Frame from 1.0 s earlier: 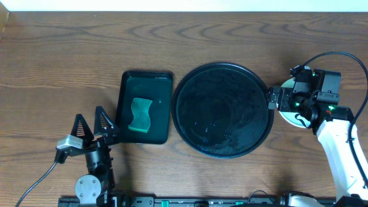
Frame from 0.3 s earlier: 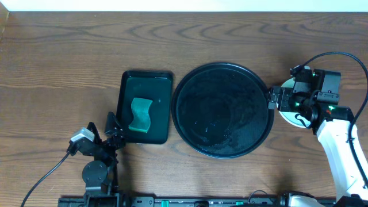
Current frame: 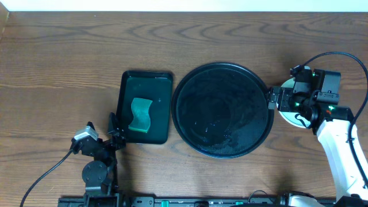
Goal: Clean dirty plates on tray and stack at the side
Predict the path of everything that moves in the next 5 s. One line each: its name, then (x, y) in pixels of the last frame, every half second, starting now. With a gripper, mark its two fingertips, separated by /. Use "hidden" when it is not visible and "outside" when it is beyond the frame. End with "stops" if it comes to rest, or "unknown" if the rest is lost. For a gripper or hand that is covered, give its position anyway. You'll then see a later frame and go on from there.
robot's right gripper: (266, 93)/(292, 95) (266, 93)/(292, 95) (266, 93)/(292, 95) (266, 93)/(292, 95) (266, 93)/(292, 95) (266, 93)/(292, 95) (266, 93)/(292, 95) (266, 92)/(292, 94) (268, 89)/(296, 91) (269, 88)/(297, 89) (265, 78)/(300, 67)

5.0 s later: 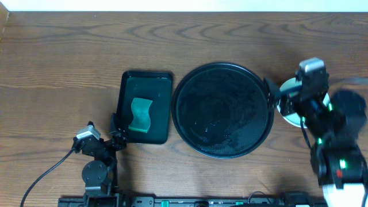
robot's right gripper: (265, 78)/(300, 67) (270, 107)/(311, 93) (269, 117)/(308, 107) (260, 120)/(293, 111) (260, 122)/(292, 115) stops

